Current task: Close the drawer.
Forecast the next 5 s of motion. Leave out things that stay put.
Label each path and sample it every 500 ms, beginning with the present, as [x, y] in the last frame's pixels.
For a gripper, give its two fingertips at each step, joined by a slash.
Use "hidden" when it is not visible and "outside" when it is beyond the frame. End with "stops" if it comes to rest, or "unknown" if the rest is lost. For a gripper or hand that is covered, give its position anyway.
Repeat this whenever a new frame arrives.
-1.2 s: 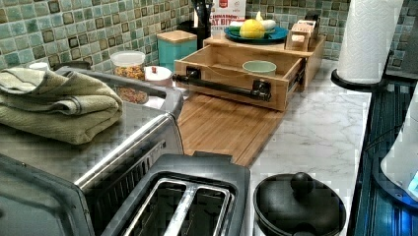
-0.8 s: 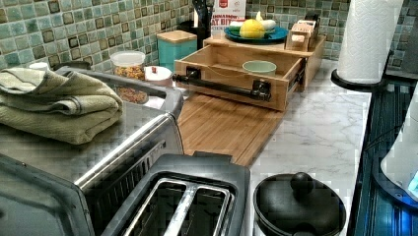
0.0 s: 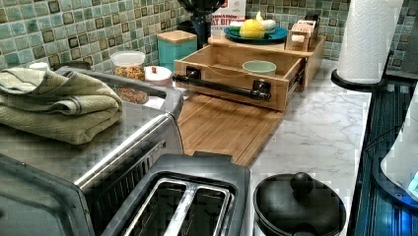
wooden drawer with black handle: [240, 74] [240, 74] [240, 74] [240, 74] [240, 74] [242, 73] [248, 68] [254, 63] [260, 58] stops
black robot gripper: [199, 40]/[203, 40] [188, 57]/[192, 57] [183, 75]/[187, 75] [190, 91]/[194, 91] [199, 98]/[204, 98] [208, 103]/[213, 103] [218, 94]/[223, 94] [229, 85]/[232, 85] [239, 78]/[243, 78] [242, 75]/[246, 75] [241, 75]/[245, 75]

